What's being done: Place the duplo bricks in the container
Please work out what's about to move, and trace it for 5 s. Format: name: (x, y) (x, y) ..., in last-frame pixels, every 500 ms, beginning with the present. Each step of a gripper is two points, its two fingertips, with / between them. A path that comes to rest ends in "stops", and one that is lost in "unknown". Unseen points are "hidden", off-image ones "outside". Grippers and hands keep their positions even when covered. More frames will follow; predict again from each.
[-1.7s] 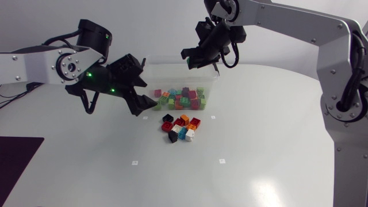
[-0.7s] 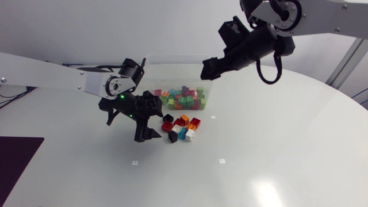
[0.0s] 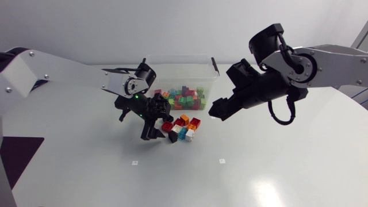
red duplo brick: (167, 126) (166, 128) (165, 130) (162, 132) (148, 129) (135, 109) (130, 91) (133, 77) (145, 64) (158, 68) (169, 85)
black duplo brick: (173, 136) (173, 136) (173, 136) (173, 136) (173, 136) (173, 136) (173, 136) (173, 136) (175, 128) (184, 101) (199, 70)
robot's left gripper: (170, 120)/(164, 140) (170, 126)/(163, 145) (167, 126)/(160, 144) (165, 133)/(162, 140) (148, 132)/(146, 138) (137, 112)/(137, 118) (131, 93)/(133, 100) (134, 78)/(137, 85) (145, 65)/(149, 70) (154, 64)/(160, 69) (149, 61)/(162, 75)
robot's right gripper: (208, 116)/(226, 107) (207, 122)/(225, 112) (203, 125)/(220, 113) (191, 141)/(207, 127) (175, 147)/(191, 133) (167, 146)/(183, 134) (165, 146)/(178, 136) (169, 142)/(176, 138) (176, 140)/(181, 137) (189, 112)/(194, 110) (199, 81)/(204, 80)

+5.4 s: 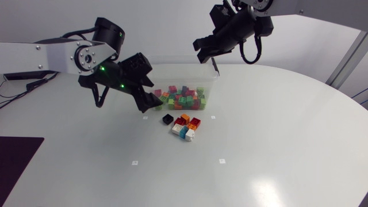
black duplo brick: (202, 50) (194, 53) (171, 94) stops
black duplo brick: (168, 119) (168, 119) (168, 119) (168, 119) (168, 119) (168, 118) (166, 119) (160, 118) (159, 97) (163, 71) (165, 83)
red duplo brick: (195, 122) (195, 122) (195, 122) (195, 122) (195, 122) (195, 122) (195, 122) (195, 121) (199, 118) (206, 107) (209, 90)
robot's left gripper: (153, 88)/(162, 107) (156, 107)/(166, 124) (158, 113)/(170, 127) (159, 116)/(172, 128) (163, 116)/(173, 124) (167, 117)/(172, 121) (165, 122)/(170, 126) (158, 127)/(163, 132) (157, 93)/(163, 98) (165, 62)/(171, 67) (167, 57)/(173, 61)
robot's right gripper: (199, 61)/(204, 60) (192, 62)/(197, 61) (186, 67)/(201, 64) (195, 78)/(212, 75) (205, 113)/(219, 105) (203, 127)/(214, 117) (197, 129)/(208, 119) (193, 127)/(203, 117) (198, 129)/(202, 125) (208, 115)/(212, 109) (209, 105)/(214, 100)

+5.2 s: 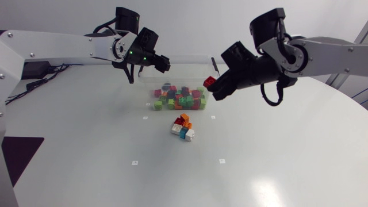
black duplo brick: (166, 87) (158, 95) (158, 95) hidden hidden (158, 95) (158, 95) hidden (158, 95) hidden hidden
red duplo brick: (210, 83) (202, 62) (192, 61) (184, 68) (180, 82) (177, 92) stops
white duplo brick: (177, 129) (177, 129) (177, 129) (177, 129) (177, 129) (177, 130) (177, 134) (173, 136) (167, 133) (164, 120) (161, 107)
robot's left gripper: (158, 60)/(170, 66) (150, 67)/(165, 80) (158, 94)/(167, 113) (169, 115)/(171, 136) (171, 129)/(169, 149) (176, 128)/(174, 148) (179, 130)/(176, 147) (178, 139)/(177, 146) (165, 136)/(164, 143) (158, 121)/(157, 128) (163, 110)/(163, 117)
robot's right gripper: (208, 91)/(213, 87) (199, 72)/(205, 68) (190, 68)/(196, 65) (183, 73)/(194, 68) (188, 68)/(203, 62) (197, 92)/(213, 84) (199, 113)/(213, 103) (194, 142)/(205, 129) (190, 147)/(200, 134) (187, 145)/(195, 135) (188, 141)/(192, 135)

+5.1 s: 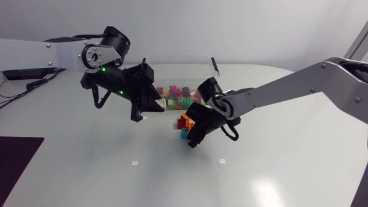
white duplo brick: (160, 104) (170, 73) (171, 81) (166, 98) (163, 101) hidden hidden hidden hidden hidden hidden
white duplo brick: (190, 134) hidden hidden hidden hidden hidden (185, 93) (185, 93) (185, 93) hidden hidden
blue duplo brick: (184, 133) (184, 133) (184, 133) (184, 133) (184, 133) (184, 133) (184, 133) (184, 133) (184, 134) (182, 138) (178, 146)
robot's left gripper: (163, 105)/(163, 113) (173, 66)/(176, 72) (171, 63)/(179, 72) (160, 53)/(174, 68) (167, 85)/(176, 106) (181, 111)/(184, 134) (184, 125)/(185, 147) (186, 127)/(187, 146) (187, 129)/(186, 145) (185, 138)/(184, 150) (178, 146)/(178, 153)
robot's right gripper: (188, 140)/(192, 135) (203, 116)/(208, 111) (201, 91)/(207, 86) (197, 77)/(202, 74) (191, 70)/(196, 67) (180, 67)/(188, 63) (185, 67)/(199, 60) (198, 83)/(213, 74) (207, 95)/(221, 85) (214, 97)/(228, 87) (213, 123)/(222, 110)

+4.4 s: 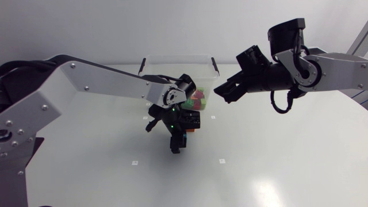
blue duplo brick: (183, 136) (178, 147) (175, 141) (171, 118) (171, 110) (171, 101) (171, 95) (171, 97) (171, 97) hidden hidden
orange duplo brick: (190, 126) hidden (190, 126) (190, 126) (193, 123) (196, 119) (200, 111) (204, 85) (199, 66) (194, 72) (194, 95)
robot's left gripper: (184, 136)/(184, 150) (179, 145)/(179, 153) (176, 139)/(175, 148) (172, 117)/(172, 126) (170, 82)/(172, 90) (168, 59)/(173, 65) (166, 63)/(176, 73) (159, 66)/(170, 84) (170, 99)/(174, 121) (175, 117)/(178, 138) (177, 119)/(179, 137)
robot's right gripper: (213, 94)/(227, 84) (215, 119)/(225, 107) (199, 135)/(206, 122) (191, 135)/(196, 122) (187, 135)/(190, 126) (190, 135)/(191, 130) (199, 117)/(201, 111) (202, 93)/(206, 88) (197, 71)/(202, 68) (191, 68)/(196, 65) (187, 71)/(198, 64)

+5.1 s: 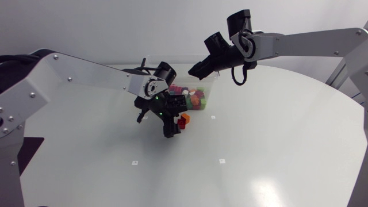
red duplo brick: (181, 124) (181, 124) (182, 126) (168, 133) (168, 133) (169, 133) (169, 132) (160, 110) (155, 92) (153, 77) (157, 70)
robot's left gripper: (178, 118)/(179, 136) (180, 120)/(180, 136) (178, 127)/(178, 134) (165, 134)/(165, 141) (168, 130)/(168, 147) (165, 128)/(168, 144) (166, 132)/(167, 138) (156, 111)/(159, 118) (152, 93)/(155, 99) (149, 80)/(153, 86) (150, 65)/(154, 71)
robot's right gripper: (187, 75)/(199, 67) (194, 87)/(206, 77) (206, 113)/(217, 102) (193, 124)/(204, 111) (193, 124)/(204, 112) (193, 124)/(204, 112) (193, 124)/(205, 112) (185, 128)/(196, 117) (182, 123)/(192, 116) (183, 122)/(188, 118) (188, 125)/(191, 122)

